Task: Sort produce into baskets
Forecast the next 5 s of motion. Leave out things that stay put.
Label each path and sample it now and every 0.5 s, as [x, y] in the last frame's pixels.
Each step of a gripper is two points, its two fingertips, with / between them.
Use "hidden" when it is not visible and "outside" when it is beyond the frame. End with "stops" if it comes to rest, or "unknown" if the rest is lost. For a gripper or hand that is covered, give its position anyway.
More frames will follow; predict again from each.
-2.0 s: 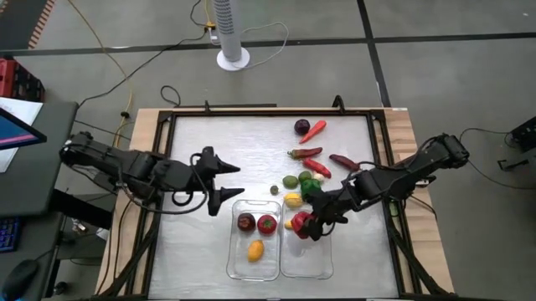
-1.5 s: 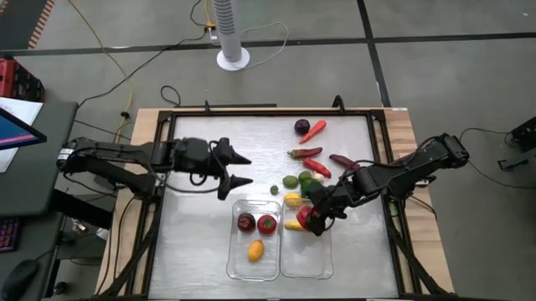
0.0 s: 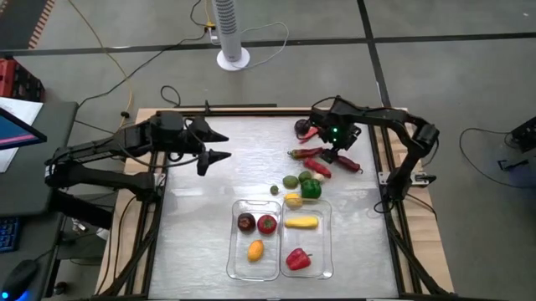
dark maroon chili pepper: [345, 163] [345, 163] [343, 168] [320, 167] [304, 205] [305, 224] [297, 232] [316, 242] stops
robot's left gripper: [229, 140]/[231, 154] [227, 138]/[229, 152] [223, 135]/[226, 150] [222, 126]/[227, 138] [242, 139]/[247, 150] [248, 154]/[246, 170] [247, 157]/[246, 172] [244, 157]/[247, 172] [241, 131]/[246, 147] [232, 119]/[240, 132] [231, 120]/[240, 131]
robot's right gripper: [337, 161]/[347, 151] [345, 170]/[353, 161] [347, 173]/[351, 168] [317, 180]/[321, 175] [302, 218]/[305, 212] [305, 235]/[307, 228] [307, 234]/[312, 223] [304, 185]/[312, 173] [312, 159]/[320, 145] [312, 169]/[314, 156] [313, 170]/[314, 161]

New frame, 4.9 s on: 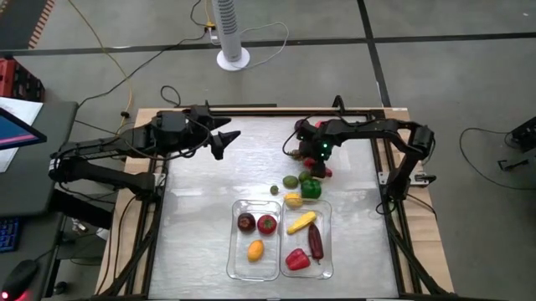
bright red chili pepper: [317, 167] [317, 162] [310, 170] [312, 201] [298, 238] stops
dark red chili with green stem: [306, 153] [306, 153] [306, 153] [306, 153] [306, 153] [305, 152] [305, 151] [305, 150] [307, 149] [312, 164] [311, 209]
robot's left gripper: [231, 120]/[240, 131] [231, 117]/[240, 130] [228, 101]/[240, 111] [241, 97]/[251, 108] [242, 100]/[252, 110] [247, 107]/[255, 117] [248, 127]/[255, 139] [248, 132]/[255, 144] [246, 128]/[254, 139] [239, 113]/[250, 123] [247, 106]/[254, 112]
robot's right gripper: [313, 171]/[314, 161] [312, 164]/[313, 159] [306, 172]/[305, 166] [309, 204]/[306, 197] [311, 212]/[307, 200] [306, 166]/[306, 153] [311, 155]/[313, 144] [312, 157]/[313, 147] [315, 158]/[316, 154] [323, 175]/[322, 169] [326, 218]/[323, 212]

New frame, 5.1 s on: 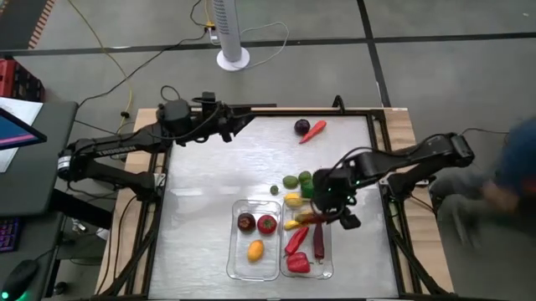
dark red chili with green stem: [311, 218] [310, 239] stops
green bell pepper: [311, 190] [311, 190] [311, 190] [311, 190] [311, 190] [310, 189] [306, 184] [298, 194] [295, 224] [299, 232] [303, 239]
robot's left gripper: [251, 108]/[255, 114] [257, 129]/[258, 140] [254, 150]/[256, 165] [249, 148]/[255, 159] [253, 153]/[258, 165] [252, 155]/[257, 167] [250, 159]/[255, 171] [252, 162]/[255, 173] [257, 156]/[258, 169] [254, 156]/[255, 169] [253, 156]/[254, 168]
robot's right gripper: [327, 224]/[323, 217] [317, 215]/[315, 201] [311, 156]/[315, 143] [323, 177]/[326, 165] [313, 193]/[316, 178] [310, 196]/[311, 179] [309, 191]/[311, 178] [300, 198]/[301, 183] [295, 228]/[291, 216] [301, 223]/[298, 210] [312, 217]/[312, 199]

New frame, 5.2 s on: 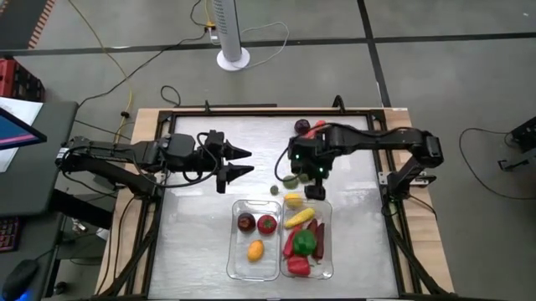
round green lime: [305, 177] [305, 177] [305, 177] hidden hidden [266, 212] [269, 214] stops
oval green fruit: [291, 181] [291, 181] [291, 181] [291, 181] hidden hidden hidden hidden hidden [307, 179] [304, 175]
robot's left gripper: [252, 155]/[254, 167] [249, 154]/[252, 166] [242, 150]/[248, 162] [241, 149]/[247, 160] [232, 139]/[239, 150] [227, 135]/[234, 146] [231, 140]/[238, 151] stops
robot's right gripper: [309, 199]/[311, 181] [305, 177]/[304, 162] [304, 181]/[303, 167] [303, 178]/[303, 169] [281, 181]/[281, 171] [261, 207]/[259, 195] [280, 193]/[281, 178] [288, 186]/[289, 173] [288, 185]/[289, 172] [292, 181]/[293, 178] [297, 177]/[298, 171]

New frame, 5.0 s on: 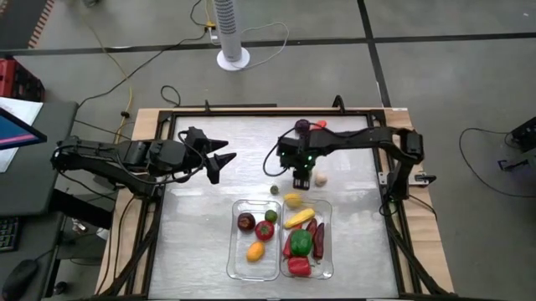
oval green fruit: [304, 175] [300, 176] [296, 176] [291, 177] [283, 190] [274, 204] [270, 218] [272, 226] stops
robot's left gripper: [229, 143]/[236, 154] [229, 143]/[236, 154] [229, 143]/[236, 154] [227, 141]/[234, 152] [231, 143]/[235, 159] [237, 151]/[239, 166] [235, 152]/[239, 163] [256, 172]/[260, 183] [272, 174]/[274, 184] [276, 181]/[275, 192] [278, 183]/[276, 195]
robot's right gripper: [297, 177]/[298, 171] [307, 184]/[310, 169] [303, 183]/[305, 171] [289, 183]/[289, 168] [268, 217]/[265, 200] [271, 227]/[267, 210] [269, 220]/[266, 199] [293, 185]/[294, 170] [308, 172]/[311, 158] [309, 185]/[312, 171] [310, 187]/[312, 173]

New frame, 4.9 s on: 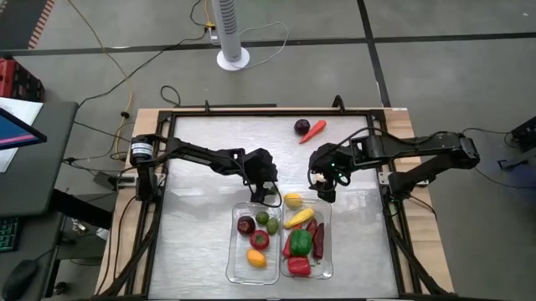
small green-topped strawberry: [273, 190] [272, 190] [271, 184] hidden [258, 225] stops
robot's left gripper: [278, 182]/[276, 194] [277, 185]/[275, 194] [276, 183]/[275, 187] [269, 182]/[268, 186] [258, 212]/[256, 221] [260, 195]/[261, 209] [254, 171]/[257, 185] [245, 149]/[249, 163] [245, 141]/[250, 155] [246, 145]/[250, 158] [245, 147]/[250, 160]
robot's right gripper: [310, 188]/[312, 173] [308, 187]/[311, 172] [308, 185]/[310, 171] [308, 169]/[313, 156] [311, 177]/[316, 163] [324, 184]/[332, 171] [317, 182]/[326, 170] [316, 180]/[326, 170] [314, 184]/[324, 174] [316, 190]/[324, 181] [318, 183]/[321, 179]

